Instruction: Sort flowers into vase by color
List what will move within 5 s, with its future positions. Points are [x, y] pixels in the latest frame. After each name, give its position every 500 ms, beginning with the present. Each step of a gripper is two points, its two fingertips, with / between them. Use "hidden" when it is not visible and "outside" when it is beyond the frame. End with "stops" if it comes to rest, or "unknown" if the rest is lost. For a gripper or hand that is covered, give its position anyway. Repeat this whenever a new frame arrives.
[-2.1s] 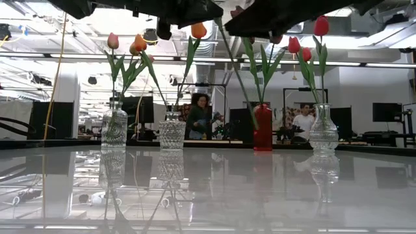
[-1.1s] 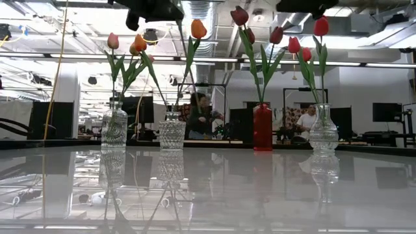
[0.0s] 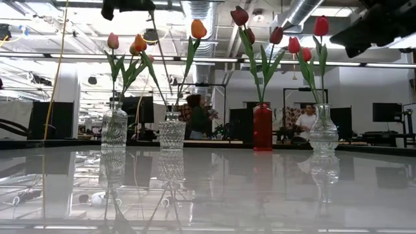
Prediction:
orange tulip: [157, 34] [160, 48] [163, 61] [168, 73] [170, 78] stops
robot's left gripper: [155, 8]/[155, 8] [155, 26]/[155, 26] [164, 44]/[164, 44] [171, 68]/[171, 68] [169, 67]/[174, 66] [160, 51]/[165, 48] [143, 34]/[144, 32] [125, 35]/[125, 35] [117, 48]/[117, 48] [114, 57]/[114, 57] [113, 54]/[113, 54]
robot's right gripper: [331, 41]/[330, 42] [335, 50]/[335, 50] [340, 42]/[340, 43] [341, 45]/[340, 45] [341, 45]/[340, 45] [340, 43]/[340, 44] [340, 34]/[339, 34] [350, 30]/[349, 30] [342, 43]/[342, 44] [336, 62]/[335, 63] [336, 58]/[335, 58]

